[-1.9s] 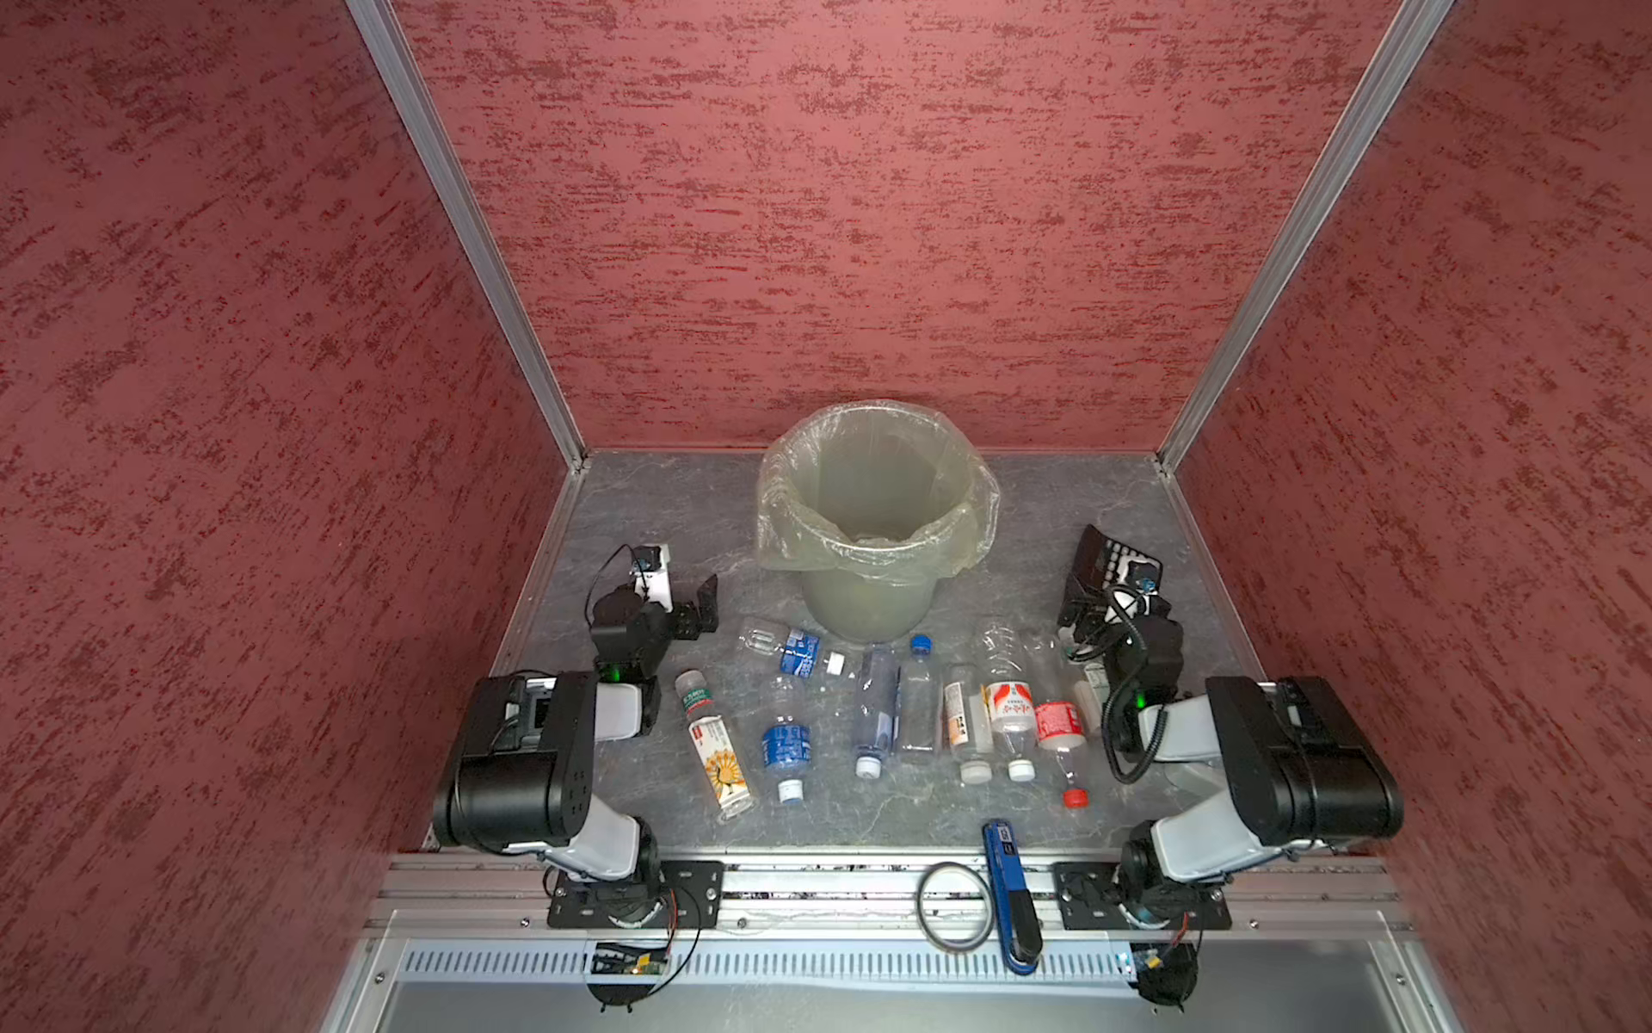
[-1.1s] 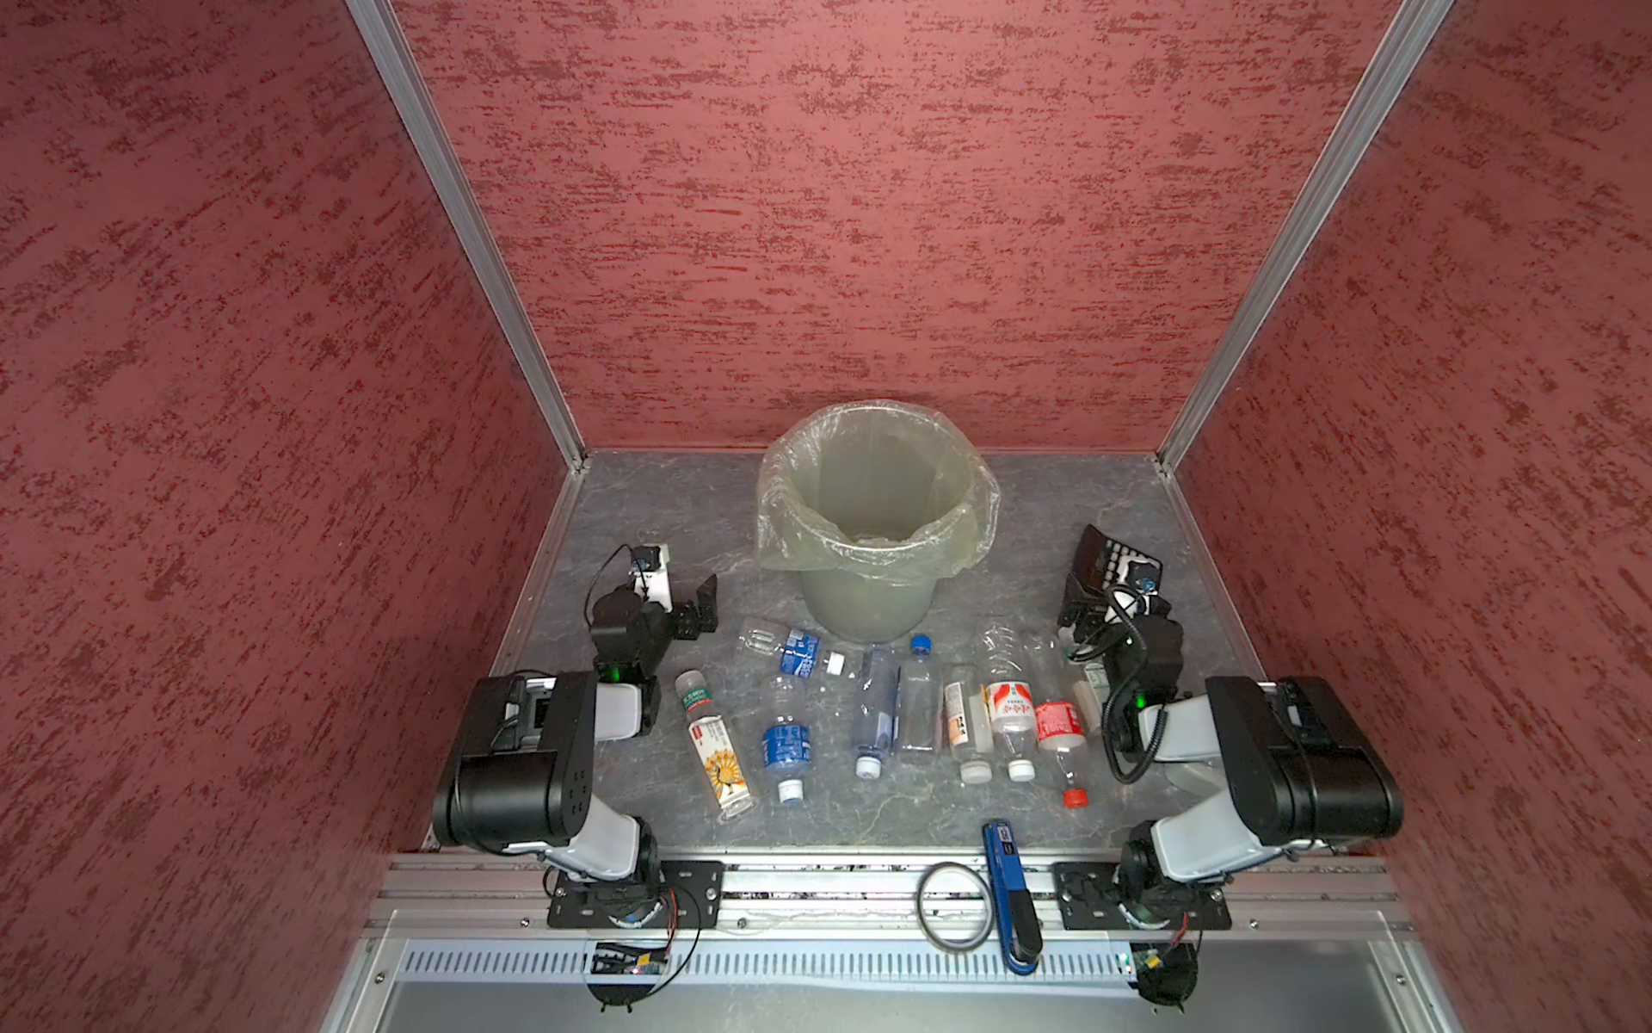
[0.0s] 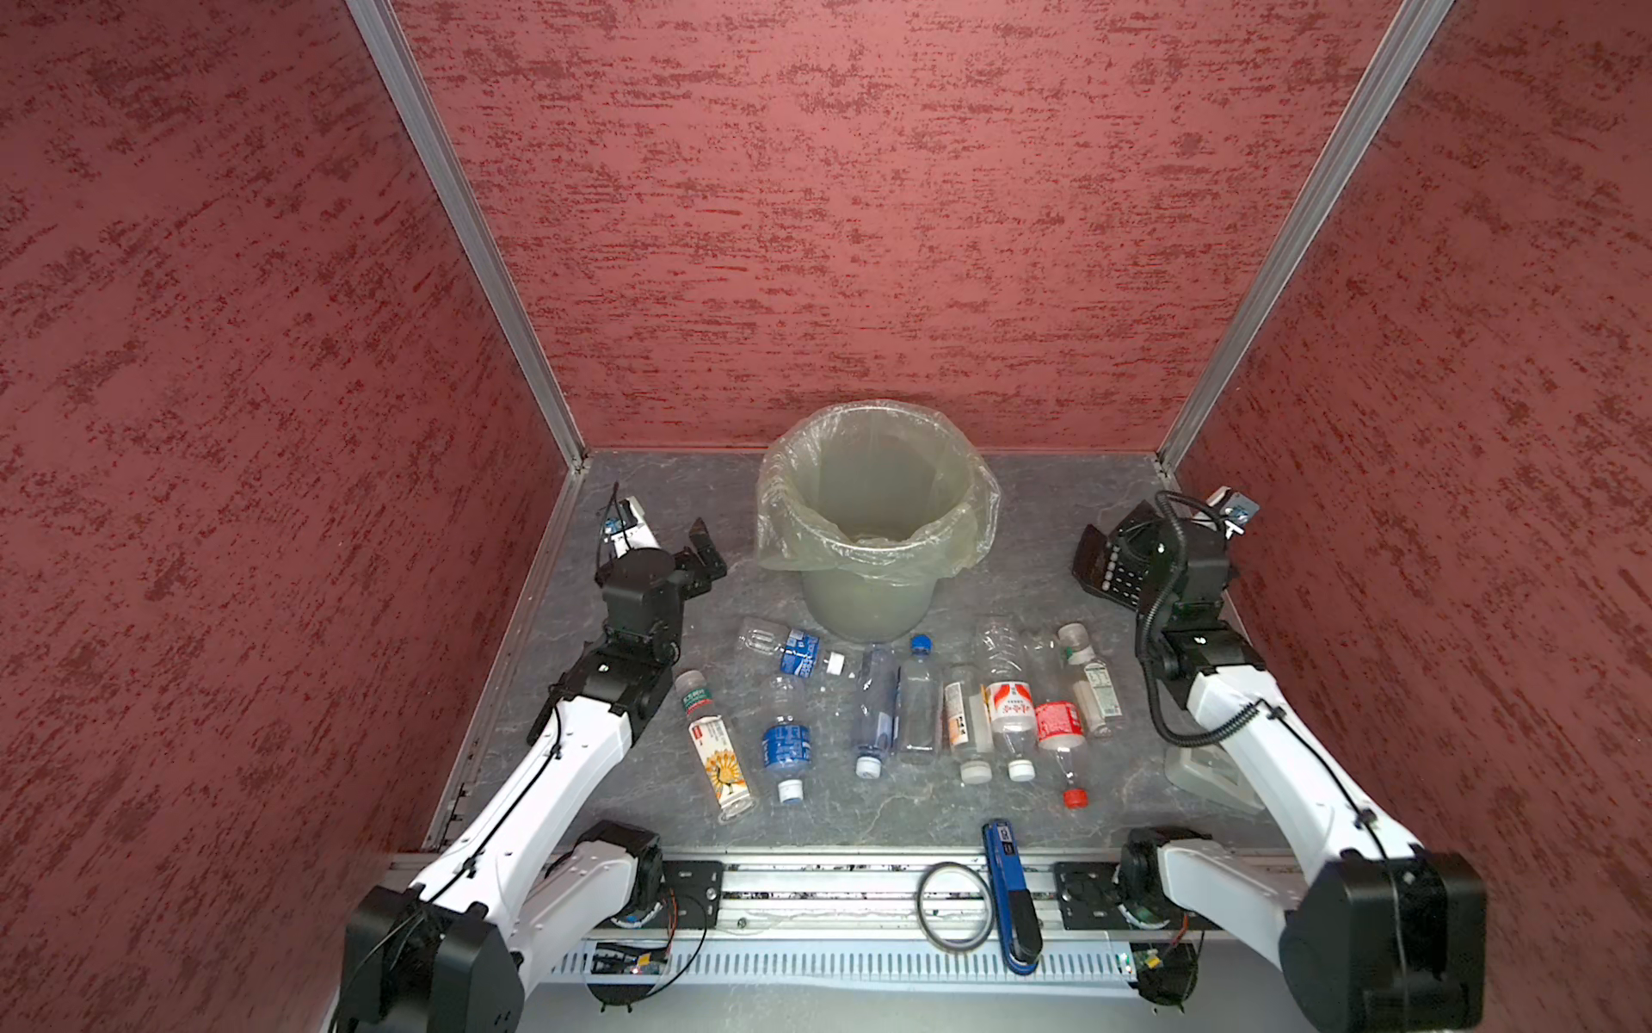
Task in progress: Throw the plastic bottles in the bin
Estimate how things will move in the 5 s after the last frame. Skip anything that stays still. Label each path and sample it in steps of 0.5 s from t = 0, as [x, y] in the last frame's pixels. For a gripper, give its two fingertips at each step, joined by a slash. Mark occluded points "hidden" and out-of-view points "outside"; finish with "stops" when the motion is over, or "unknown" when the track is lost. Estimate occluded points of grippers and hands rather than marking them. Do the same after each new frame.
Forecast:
orange-label bottle with green neck band: [715, 746] [715, 746] [715, 746] [715, 746] [715, 746] [715, 746] [720, 743] [741, 715] [741, 622] [756, 524] hidden
blue-label water bottle: [787, 739] [787, 739] [787, 739] [787, 739] [787, 739] [787, 739] [787, 739] [798, 736] [823, 733] stops
robot's left gripper: [636, 548]/[702, 523] [664, 608]/[733, 592] [649, 663]/[699, 643] [683, 700]/[732, 676] [691, 761]/[742, 731] [694, 773]/[743, 746] [704, 764]/[745, 742] [726, 731]/[757, 718] [729, 646]/[765, 640] [749, 554]/[789, 555] [831, 430]/[894, 426]
robot's right gripper: [1143, 505]/[1204, 546] [1052, 567]/[1123, 590] [983, 634]/[1050, 634] [974, 649]/[1042, 646] [971, 653]/[1038, 650] [971, 659]/[1038, 655] [971, 659]/[1037, 655] [972, 657]/[1039, 654] [972, 656]/[1040, 654] [974, 654]/[1041, 652] [986, 645]/[1055, 647]

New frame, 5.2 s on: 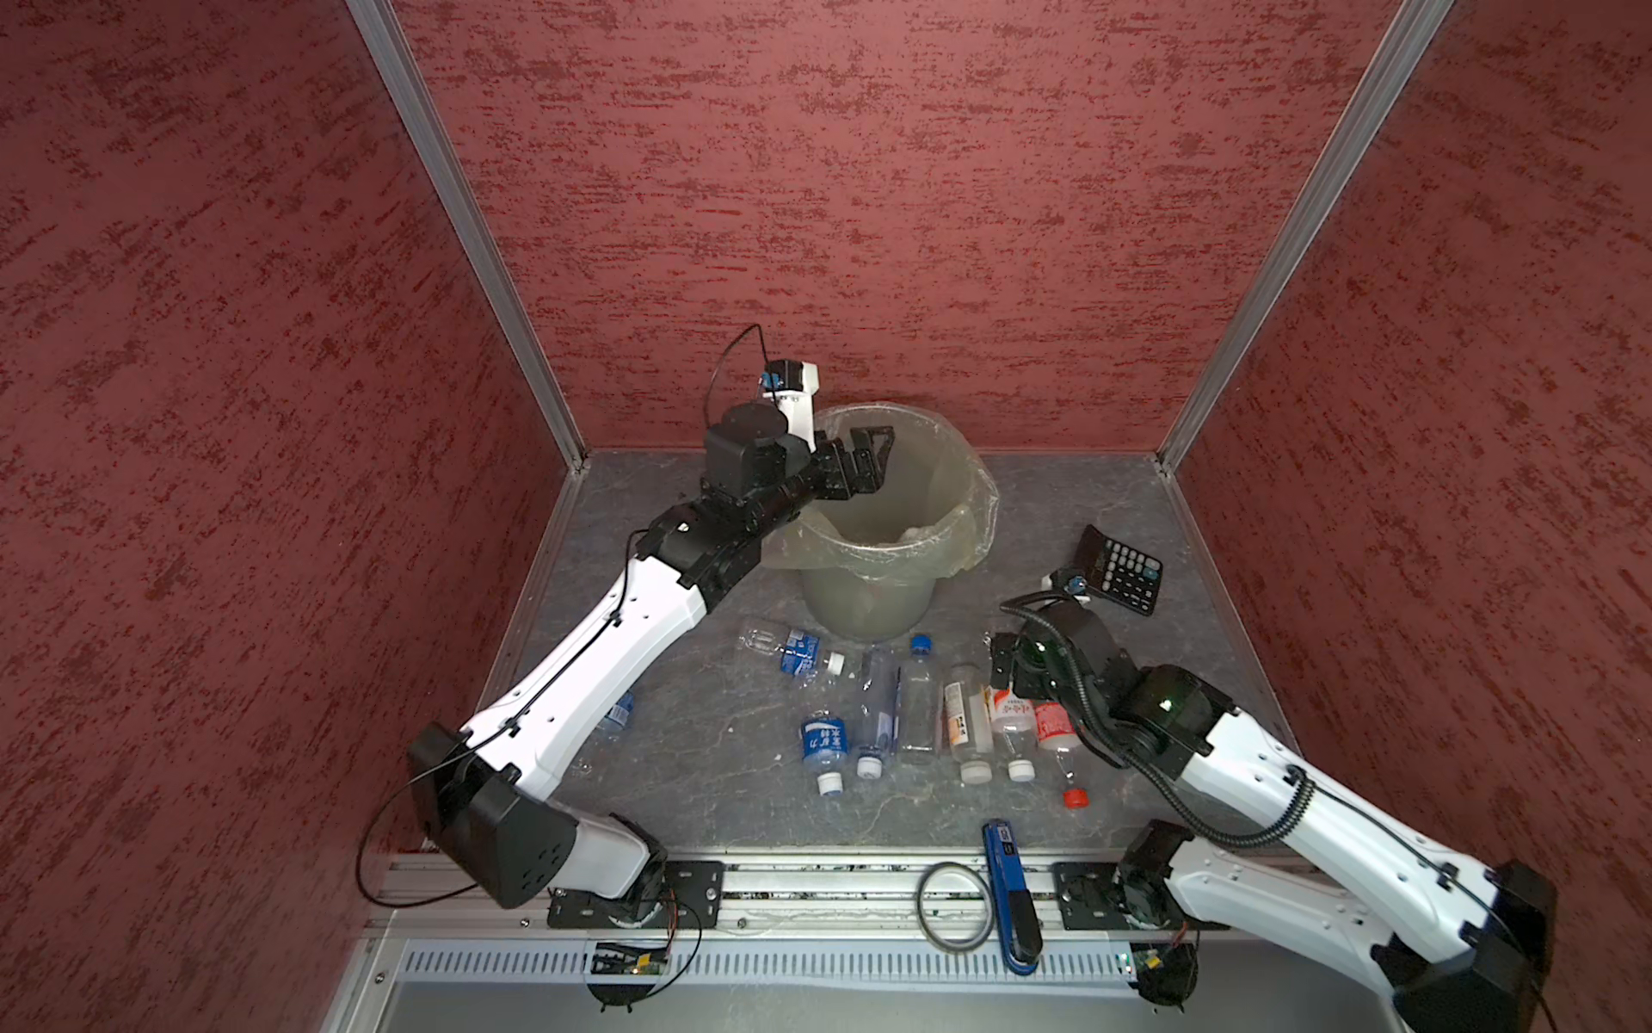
blue-label water bottle: [823, 733] [823, 733] [823, 733] [823, 733] [823, 733] [820, 734] [799, 737] [782, 739] [772, 741] [763, 743] [754, 744]
clear square bottle with green neck band: hidden hidden [1092, 679] [1091, 679] [1087, 679] [1084, 678] [1086, 673] [1076, 651] [1043, 599] [1010, 546] [946, 528]
robot's left gripper: [826, 432]/[890, 430] [772, 461]/[841, 470] [734, 619]/[798, 624] [741, 659]/[802, 660] [746, 660]/[805, 661] [745, 660]/[803, 660] [751, 663]/[809, 662] [749, 667]/[808, 664] [731, 682]/[792, 674] [717, 694]/[779, 681] [707, 698]/[770, 682]
robot's right gripper: [992, 645]/[1062, 648] [1029, 646]/[1093, 662] [1047, 661]/[1109, 684] [1079, 678]/[1139, 712] [1071, 681]/[1135, 711] [1061, 670]/[1110, 688] [1063, 670]/[1104, 685] [1086, 633]/[1124, 647] [1068, 593]/[1109, 601] [1003, 591]/[1042, 583] [895, 455]/[971, 441]

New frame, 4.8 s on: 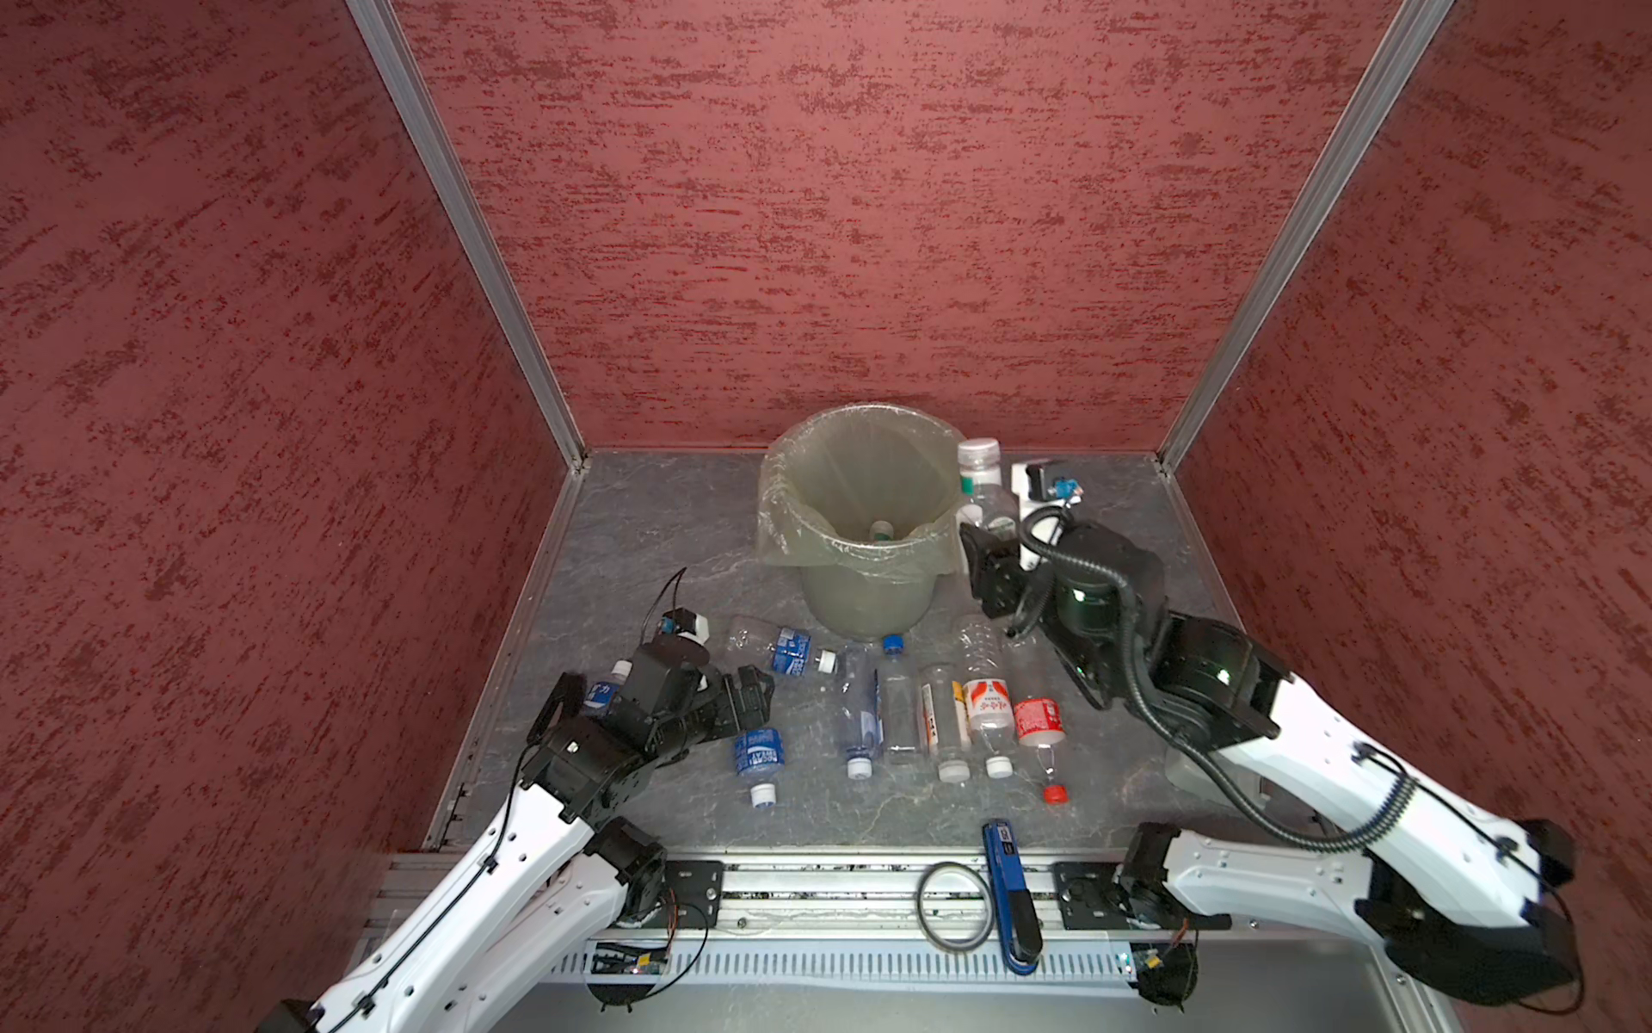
blue-label water bottle: [756, 744] [749, 744] [741, 749] [731, 754] [731, 754] [733, 753] [736, 752] [731, 741] [738, 679] [792, 519] [850, 530]
red-label bottle with red cap: [1035, 713] [1035, 713] [1051, 713] [1061, 715] [1079, 718] [1070, 717] [1061, 715] [1066, 715] [1079, 718] [1071, 715] [1062, 715]
clear square bottle with green neck band: [989, 511] [862, 560] [816, 721] [798, 757] stops
robot's left gripper: [709, 698]/[772, 683] [706, 697]/[768, 681] [728, 698]/[789, 686] [725, 700]/[790, 689] [693, 751]/[761, 720] [679, 768]/[734, 717] [697, 762]/[746, 716] [709, 740]/[739, 714] [720, 667]/[754, 655] [772, 501]/[819, 504] [836, 395]/[908, 396]
robot's right gripper: [962, 529]/[1008, 518] [900, 420]/[979, 410] [983, 495]/[1061, 495] [982, 596]/[1050, 595] [976, 632]/[1041, 628] [979, 645]/[1043, 641] [987, 644]/[1045, 642] [987, 649]/[1044, 648] [986, 644]/[1042, 645] [990, 640]/[1045, 643] [998, 638]/[1055, 643]

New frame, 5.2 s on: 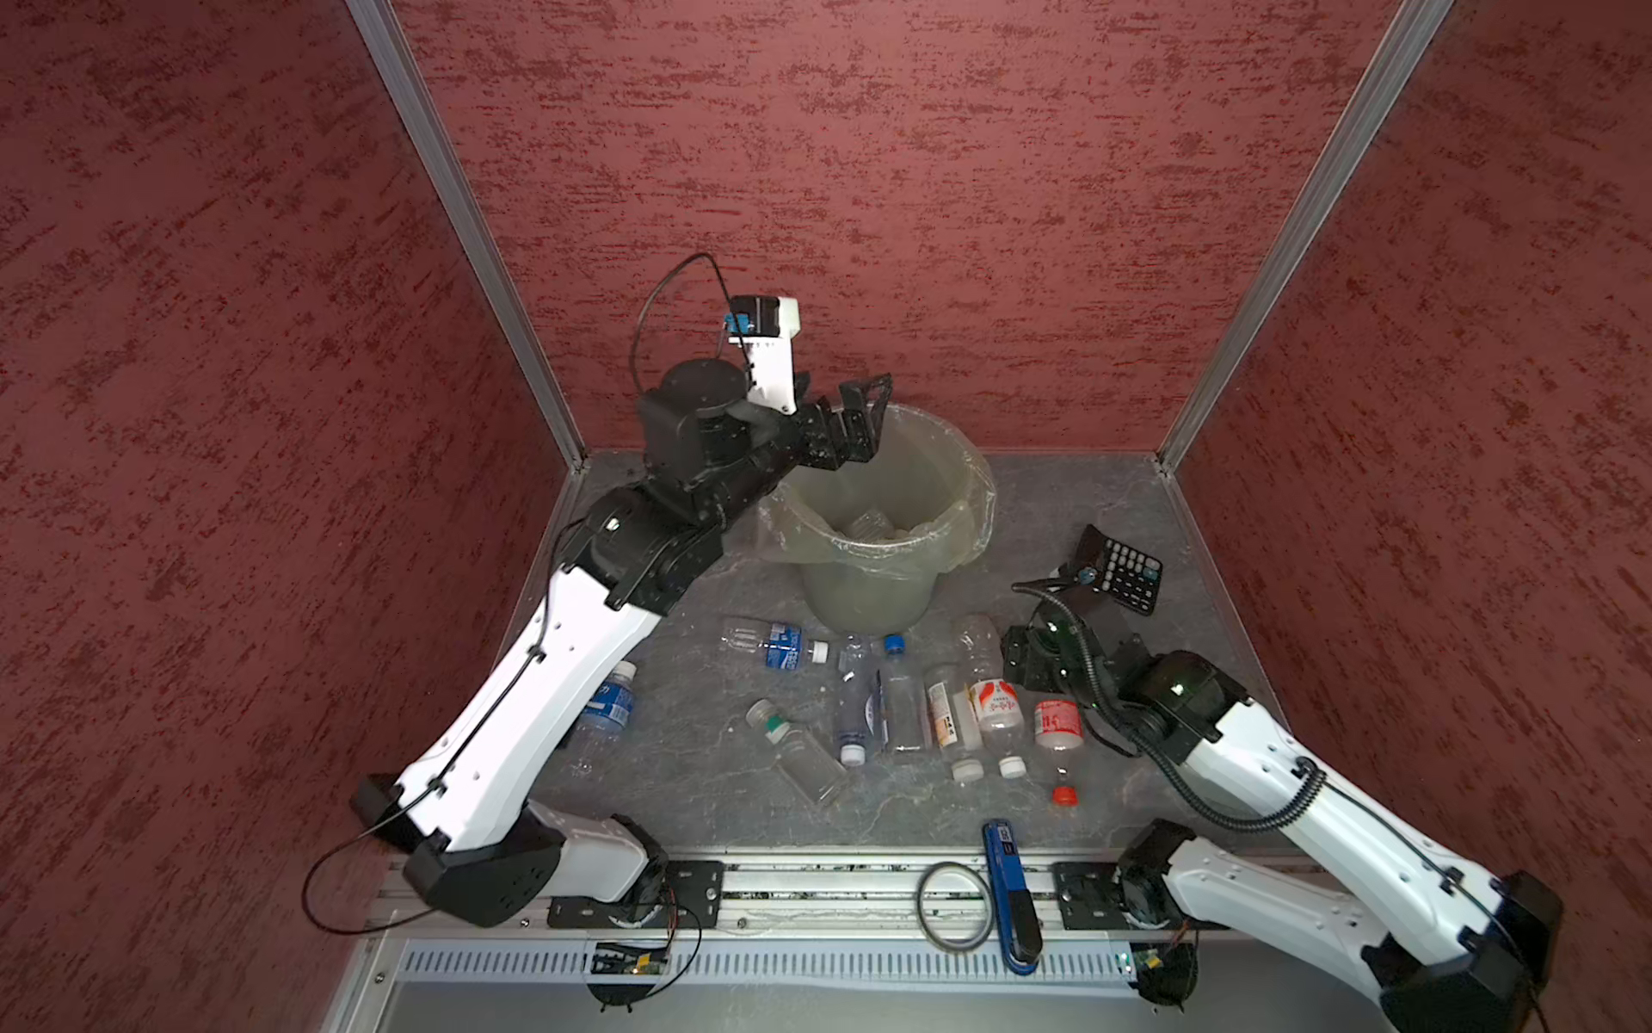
red-label bottle with red cap: [1058, 715] [1065, 715] [1062, 714] [1056, 713] [1093, 630] [1131, 547] [1014, 377] [888, 529] stops
robot's left gripper: [810, 375]/[887, 380] [765, 527]/[835, 536] [737, 610]/[803, 610] [732, 631]/[795, 626] [732, 639]/[792, 628] [733, 662]/[791, 645] [731, 661]/[789, 644] [720, 668]/[778, 649] [726, 668]/[787, 647] [668, 696]/[732, 662] [610, 734]/[665, 679]
robot's right gripper: [1003, 642]/[1062, 648] [1034, 667]/[1093, 686] [1038, 683]/[1094, 704] [1038, 681]/[1075, 691] [1052, 619]/[1085, 629] [1109, 516]/[1143, 521] [1000, 336]/[1045, 344] [930, 343]/[998, 354] [1011, 483]/[1078, 492] [1009, 622]/[1072, 629] [988, 672]/[1039, 677]

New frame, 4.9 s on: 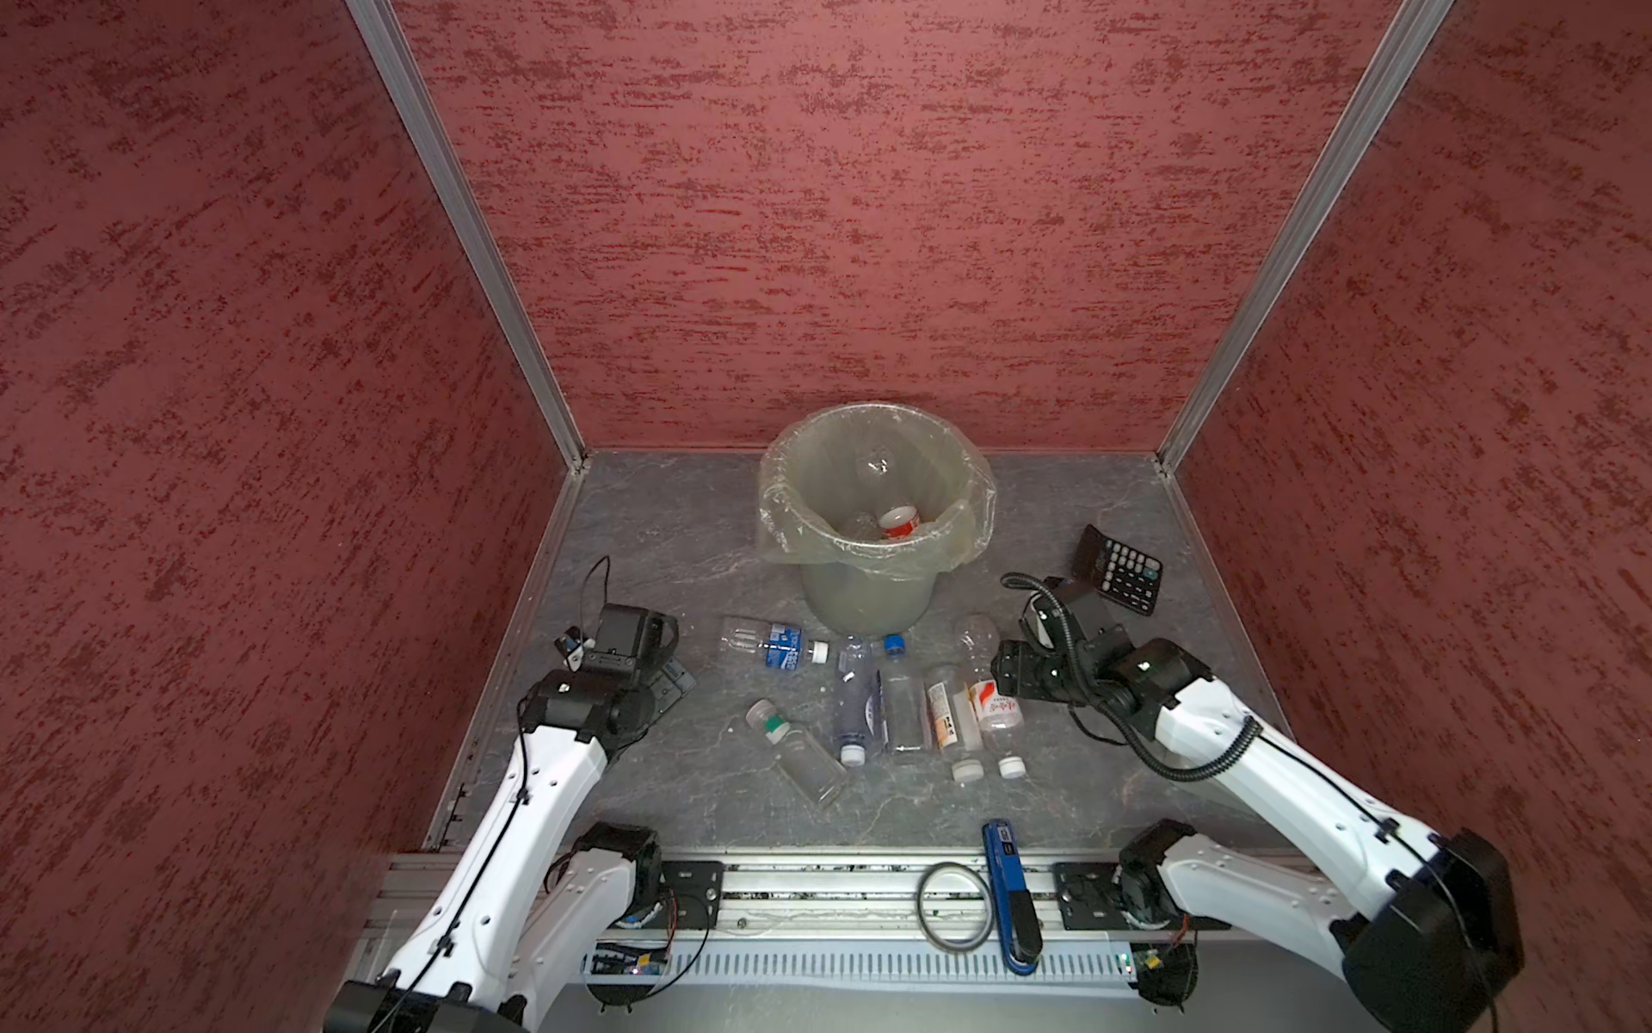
bottle with white and yellow label: [953, 721] [953, 721] [961, 719] [969, 717] [980, 714] stops
large bottle with red-white label and white cap: [994, 695] [994, 695] [1018, 679] [1055, 650] [1123, 559] [1075, 467] [885, 504] stops
robot's left gripper: [614, 733]/[671, 679] [634, 728]/[688, 677] [658, 719]/[712, 673] [675, 715]/[732, 675] [679, 717]/[737, 677] [679, 714]/[738, 675] [680, 714]/[738, 675] [695, 715]/[756, 681] [678, 680]/[739, 647] [680, 686]/[740, 652] [683, 696]/[742, 662]
robot's right gripper: [992, 667]/[1044, 672] [969, 676]/[1017, 680] [979, 675]/[1013, 676] [1032, 629]/[1065, 634] [1115, 548]/[1148, 548] [1052, 405]/[1089, 407] [907, 289]/[976, 298] [1030, 415]/[1100, 421] [979, 647]/[1040, 646] [968, 691]/[1020, 691] [960, 703]/[1002, 701]

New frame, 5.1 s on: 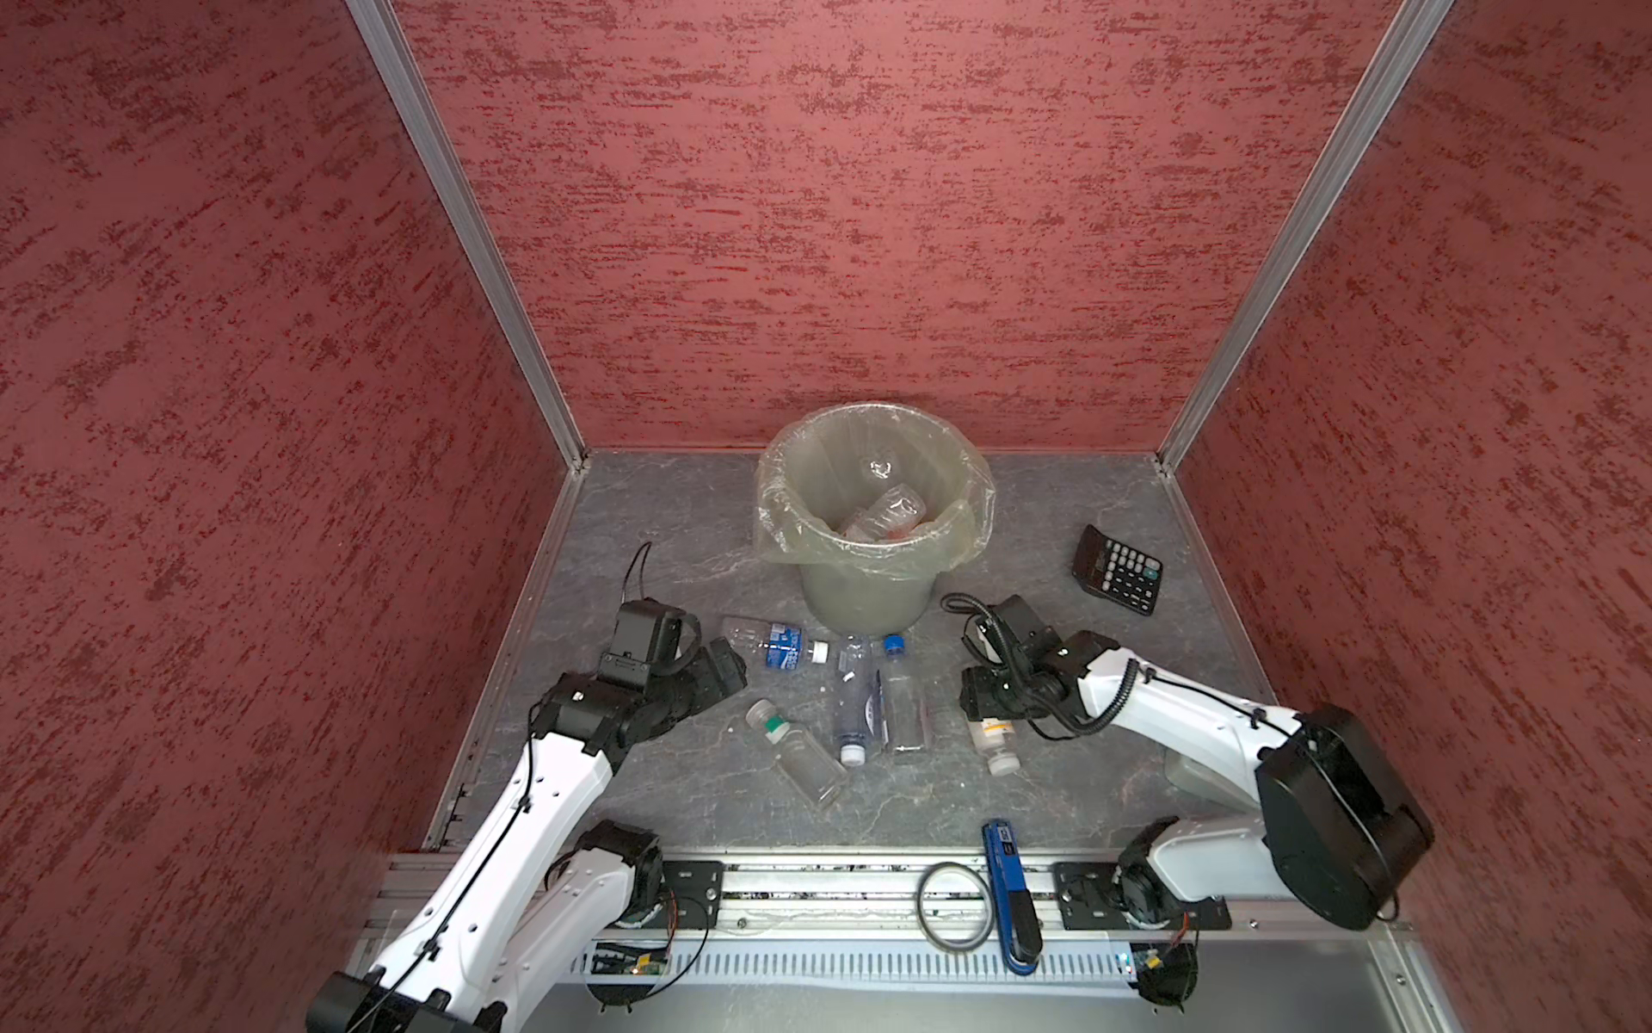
bottle with white and yellow label: [989, 713] [991, 708] [1018, 653] [1025, 519] [1025, 356] [860, 452] [842, 527] stops
robot's left gripper: [684, 698]/[743, 665] [686, 699]/[744, 665] [715, 693]/[772, 664] [729, 691]/[787, 668] [732, 689]/[791, 666] [733, 696]/[790, 672] [753, 727]/[814, 706] [759, 763]/[820, 727] [782, 776]/[838, 734] [778, 771]/[821, 739] [780, 776]/[826, 751]
robot's right gripper: [960, 703]/[1000, 701] [963, 696]/[998, 694] [990, 638]/[1026, 638] [1057, 539]/[1094, 537] [1002, 338]/[1045, 336] [925, 312]/[1002, 311] [1012, 440]/[1090, 441] [1006, 539]/[1077, 538] [995, 598]/[1061, 598] [997, 609]/[1060, 611] [988, 612]/[1047, 616]

